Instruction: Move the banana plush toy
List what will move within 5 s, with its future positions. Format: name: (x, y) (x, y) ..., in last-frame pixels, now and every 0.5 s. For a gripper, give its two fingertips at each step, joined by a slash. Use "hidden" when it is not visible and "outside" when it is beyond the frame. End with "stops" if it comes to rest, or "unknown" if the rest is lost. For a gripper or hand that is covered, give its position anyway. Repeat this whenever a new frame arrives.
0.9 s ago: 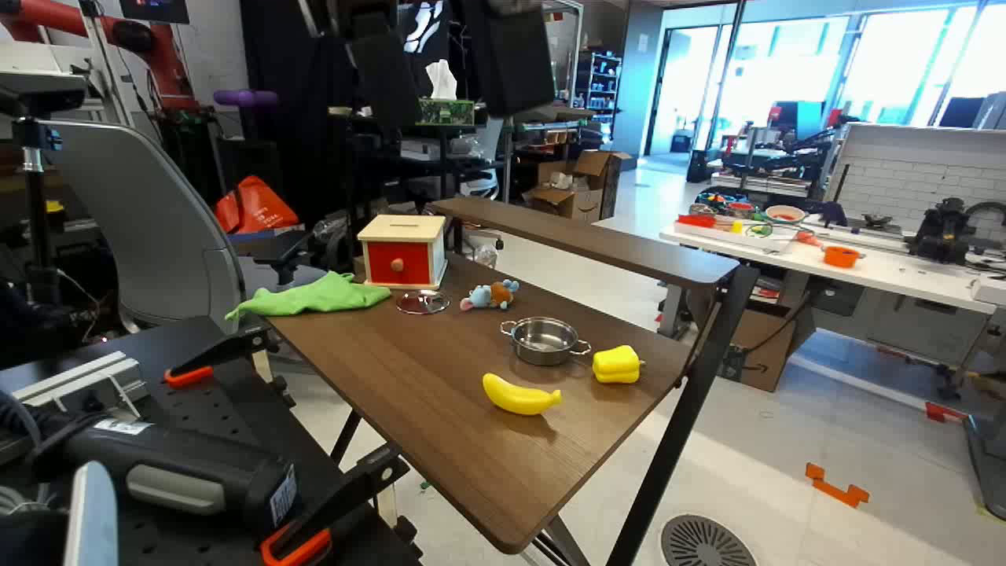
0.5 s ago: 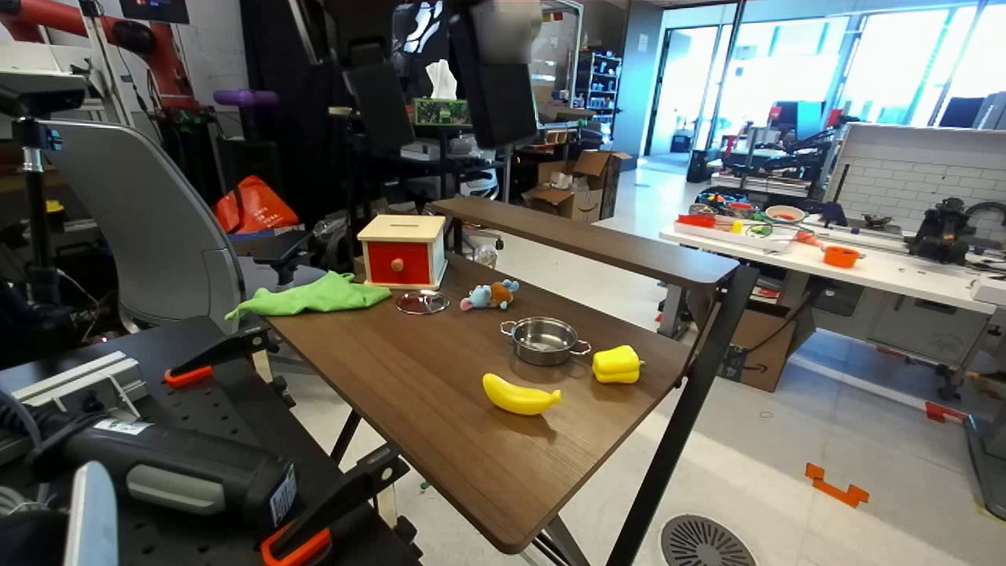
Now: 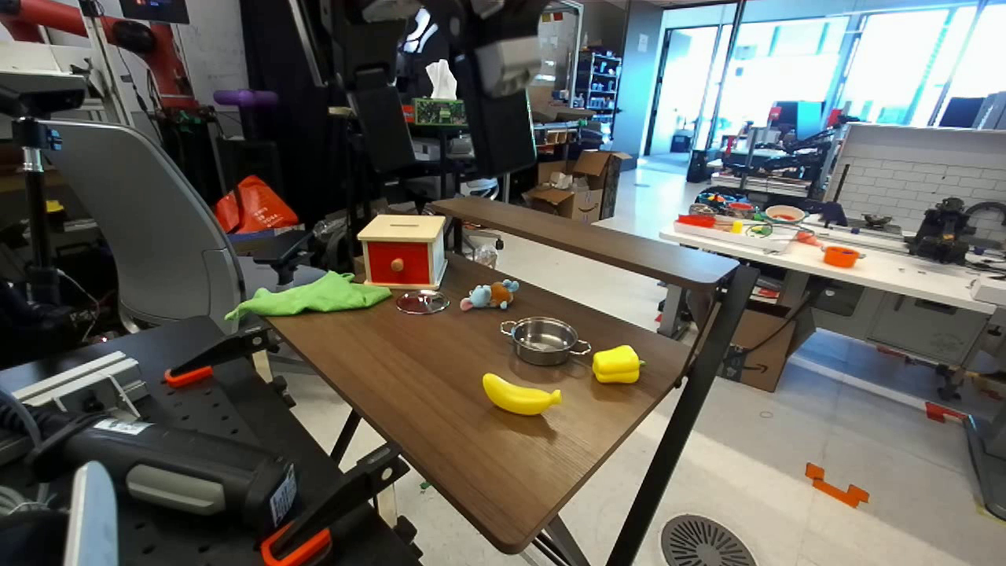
yellow banana plush toy: (519, 396) (519, 396) (519, 396) (519, 396) (517, 394) (514, 392) (506, 384) (460, 337) (413, 291) (418, 296) (442, 308)
gripper: (510, 171)/(402, 169) (537, 185)/(450, 179) (513, 275)/(465, 249) (523, 362)/(489, 326) (526, 402)/(499, 363) (530, 424)/(508, 391) (516, 408)/(504, 395) (475, 365)/(464, 357) (426, 302)/(414, 297) (422, 301)/(410, 297) (455, 317)/(443, 313)

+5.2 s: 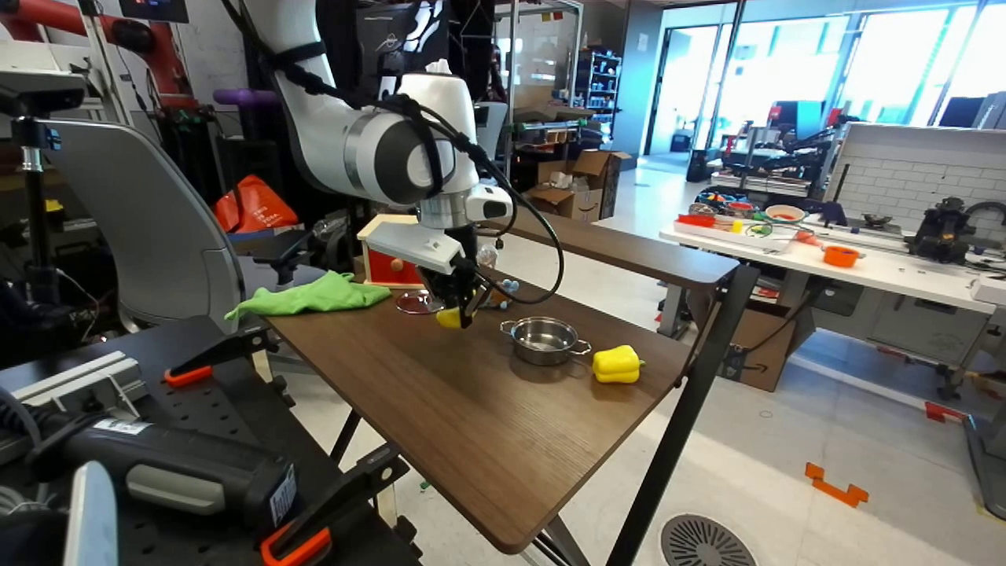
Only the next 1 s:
gripper: (465, 324)/(454, 320) (481, 332)/(465, 326) (489, 324)/(450, 311)

